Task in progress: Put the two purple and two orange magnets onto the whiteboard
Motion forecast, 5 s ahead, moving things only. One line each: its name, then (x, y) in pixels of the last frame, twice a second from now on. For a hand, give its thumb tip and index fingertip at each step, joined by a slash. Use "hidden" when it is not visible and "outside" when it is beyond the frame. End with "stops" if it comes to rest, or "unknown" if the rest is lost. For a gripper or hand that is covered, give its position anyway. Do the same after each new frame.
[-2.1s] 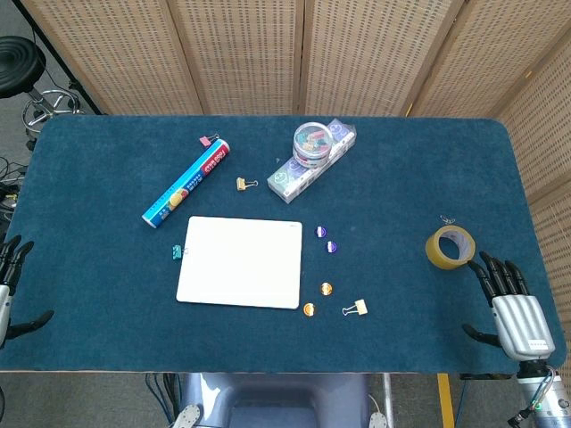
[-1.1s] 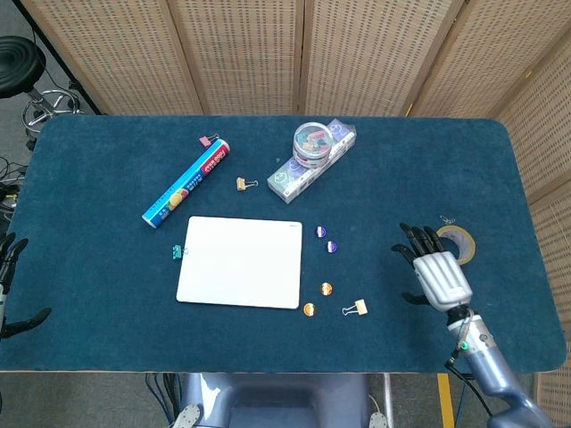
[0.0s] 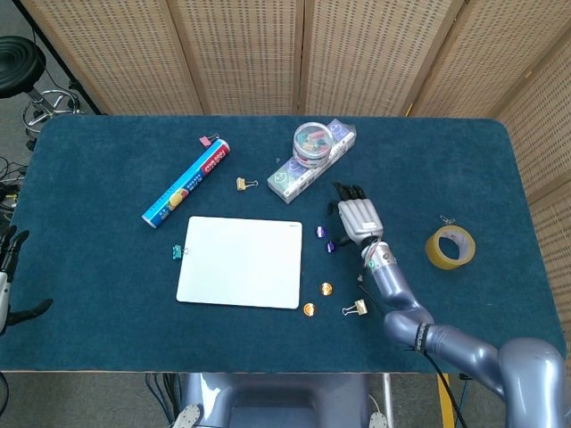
purple magnet: (320, 232) (320, 232) (320, 232) (320, 232) (320, 231) (319, 231) (313, 229) (278, 236) (262, 244) stops
left robot hand: (53, 300)/(29, 231) (52, 298)/(27, 229) (49, 297)/(24, 229) (48, 297)/(22, 229) (48, 297)/(22, 229) (47, 297)/(21, 229) (48, 298)/(22, 229) (45, 298)/(18, 229) (43, 297)/(15, 228) (45, 298)/(17, 229) (49, 300)/(23, 231)
right robot hand: (332, 244)/(328, 213) (327, 243)/(322, 215) (325, 241)/(321, 219) (325, 241)/(321, 224) (323, 239)/(321, 225) (320, 238)/(319, 225) (316, 237)/(313, 222) (281, 244)/(278, 229) (265, 252)/(262, 237) (288, 256)/(279, 235) (328, 259)/(316, 235)

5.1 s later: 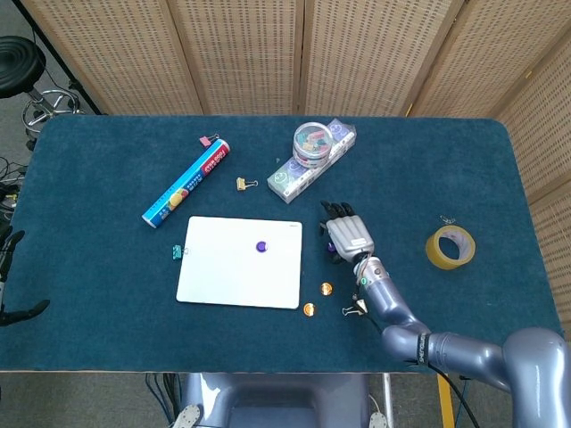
purple magnet: (332, 248) (332, 248) (332, 248) (332, 248) (333, 246) (323, 246) (293, 247) (282, 248) stops
right robot hand: (334, 259)/(321, 235) (334, 258)/(327, 239) (334, 256)/(328, 241) (333, 255)/(329, 242) (334, 253)/(330, 241) (325, 254)/(321, 241) (295, 255)/(290, 240) (284, 255)/(279, 241) (285, 255)/(276, 233) (298, 258)/(287, 239) (331, 285)/(316, 260)

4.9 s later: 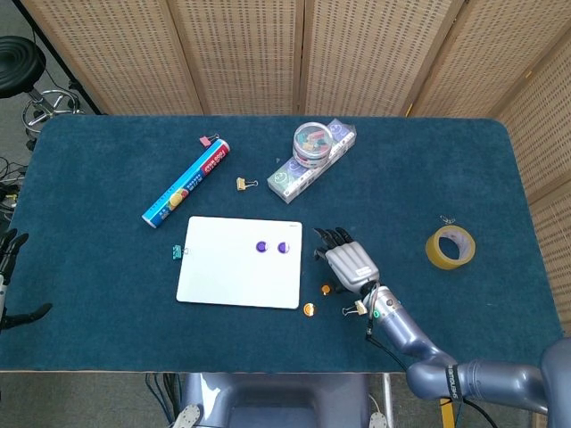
orange magnet: (327, 289) (327, 289) (327, 289) (327, 289) (327, 289) (327, 289) (325, 290) (322, 290) (305, 285) (273, 281) (259, 283)
right robot hand: (332, 284)/(316, 259) (329, 289)/(316, 266) (331, 294)/(323, 272) (332, 297)/(326, 279) (330, 297)/(325, 282) (329, 297)/(324, 283) (329, 297)/(325, 284) (326, 297)/(323, 284) (308, 292)/(306, 278) (277, 288)/(274, 275) (264, 290)/(260, 276)

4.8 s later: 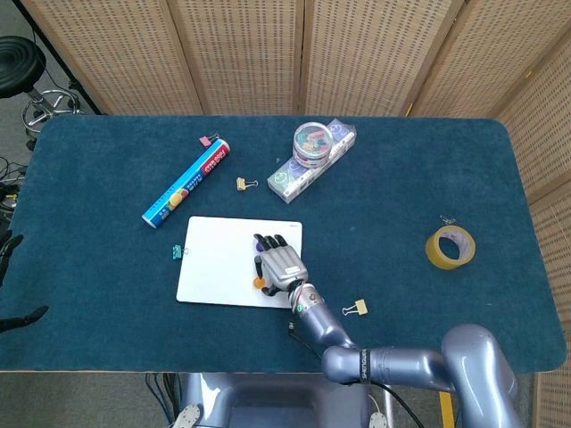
right robot hand: (263, 290)/(260, 277) (264, 290)/(259, 273) (289, 301)/(279, 282) (310, 312)/(299, 291) (315, 317)/(304, 296) (312, 319)/(303, 300) (311, 319)/(304, 302) (311, 319)/(305, 303) (310, 318)/(306, 304) (310, 318)/(307, 304) (305, 314)/(302, 299)

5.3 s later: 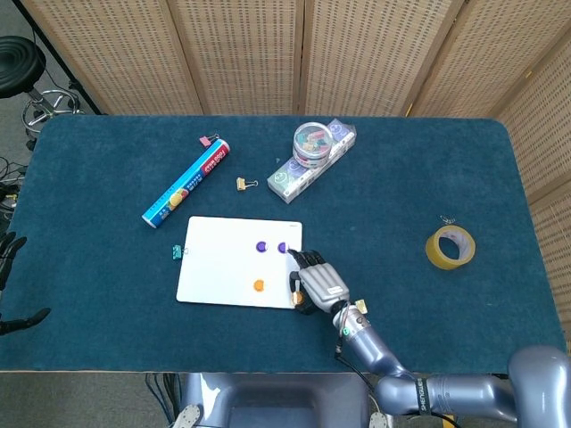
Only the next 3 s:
orange magnet: (298, 298) (284, 286) stops
right robot hand: (296, 308)/(294, 291) (283, 295)/(280, 280) (278, 292)/(276, 277) (278, 293)/(276, 278) (278, 292)/(275, 279) (280, 289)/(274, 275) (285, 284)/(277, 269)

